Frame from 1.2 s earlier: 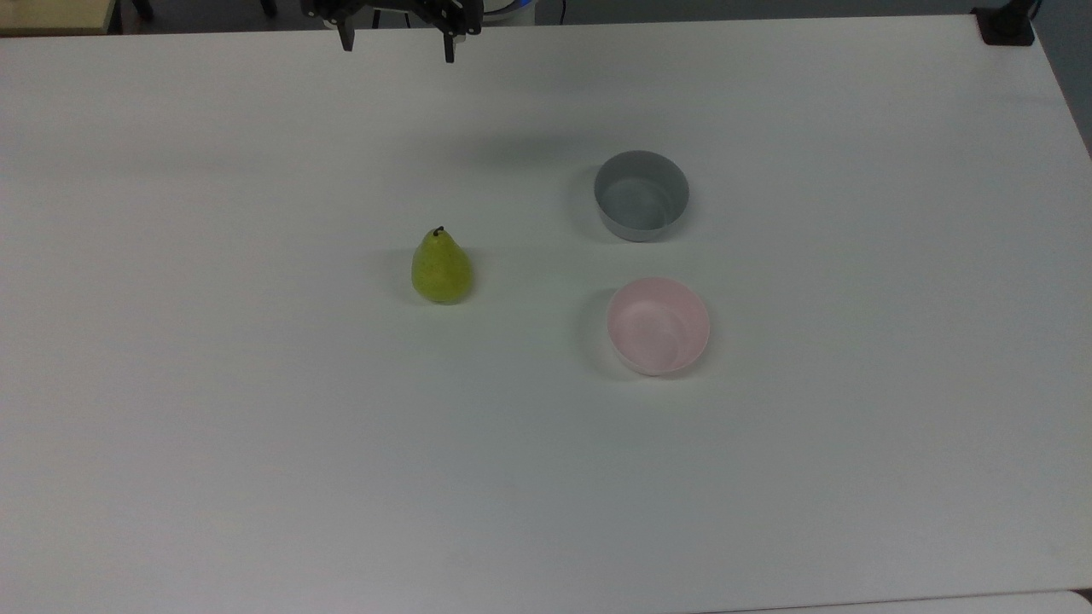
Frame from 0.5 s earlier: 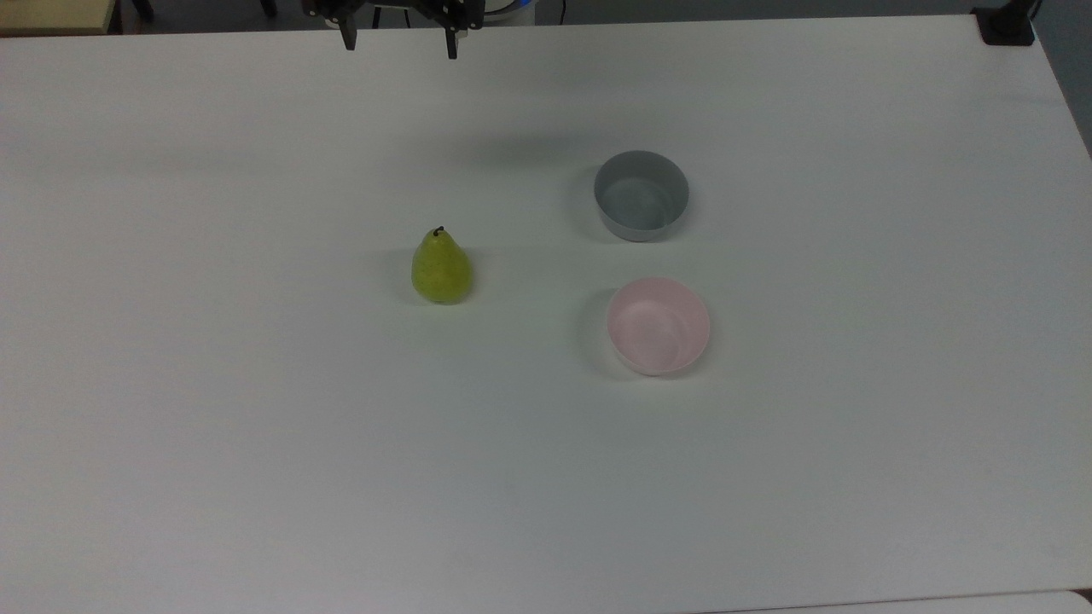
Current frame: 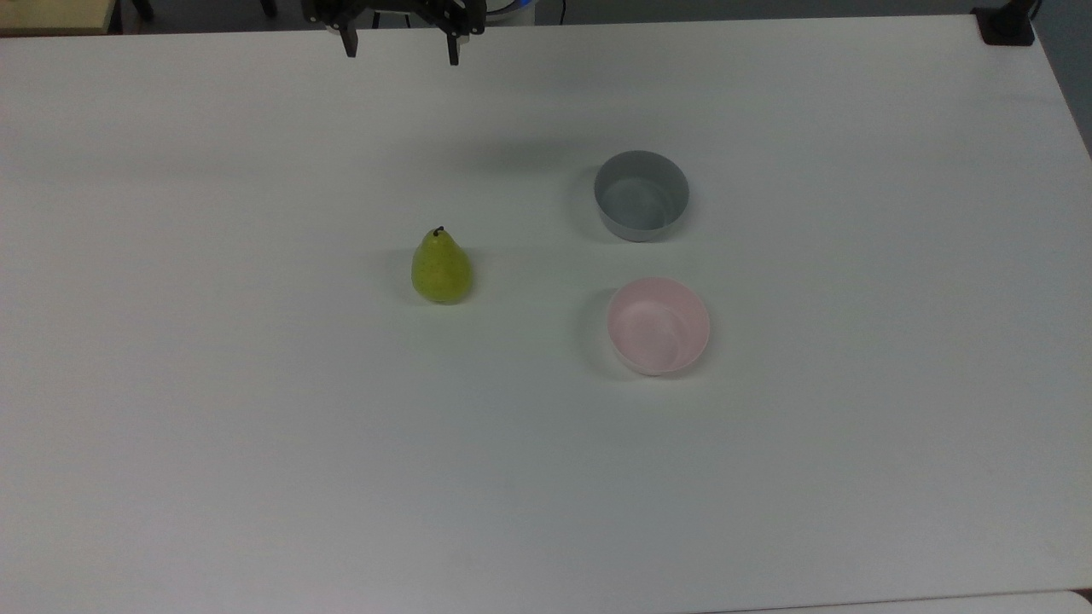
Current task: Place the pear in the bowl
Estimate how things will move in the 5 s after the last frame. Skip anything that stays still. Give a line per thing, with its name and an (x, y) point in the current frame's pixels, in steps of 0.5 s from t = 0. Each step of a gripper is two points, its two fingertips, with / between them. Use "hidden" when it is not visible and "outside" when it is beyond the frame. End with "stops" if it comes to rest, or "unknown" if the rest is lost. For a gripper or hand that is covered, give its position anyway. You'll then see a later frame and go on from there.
green pear: (442, 268) (442, 268) (442, 268) (442, 268) (442, 268) (441, 267) (423, 237) (433, 178) (525, 202) (631, 261) (645, 308)
gripper: (360, 52)/(452, 61) (362, 123)/(453, 131) (362, 173)/(451, 178) (418, 238)/(496, 237) (402, 252)/(474, 246) (408, 262)/(468, 256) (400, 245)/(456, 240) (376, 166)/(438, 161) (522, 197)/(585, 187) (605, 264)/(669, 263) (619, 309)/(677, 309)

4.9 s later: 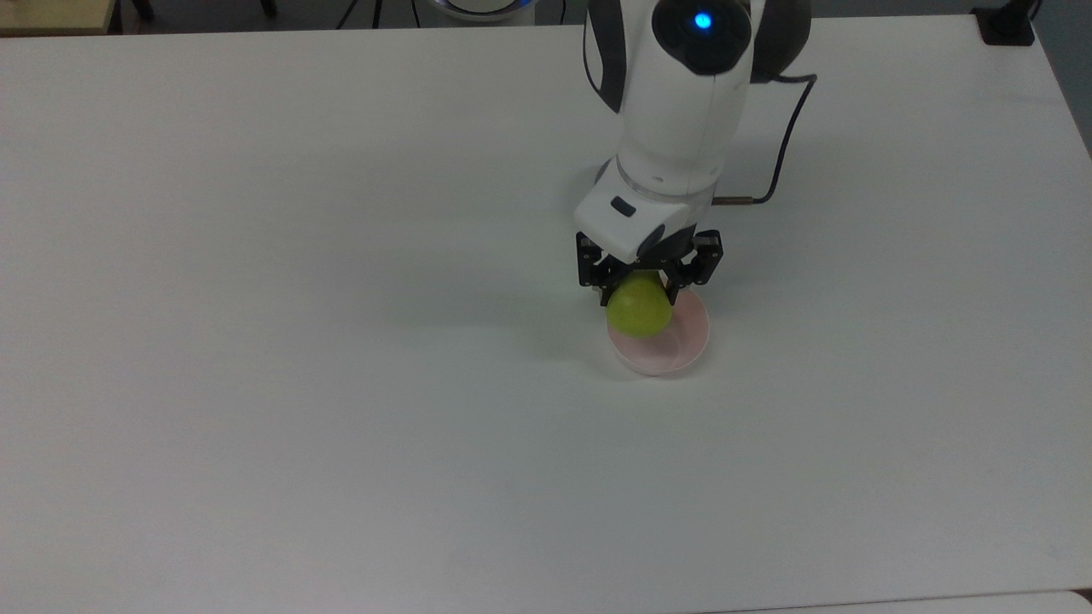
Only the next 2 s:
green pear: (640, 302) (659, 324) (662, 336) stops
gripper: (608, 299)/(668, 300) (630, 316)/(688, 318) (619, 310)/(698, 313) (516, 212)/(605, 222) (410, 138)/(498, 150)

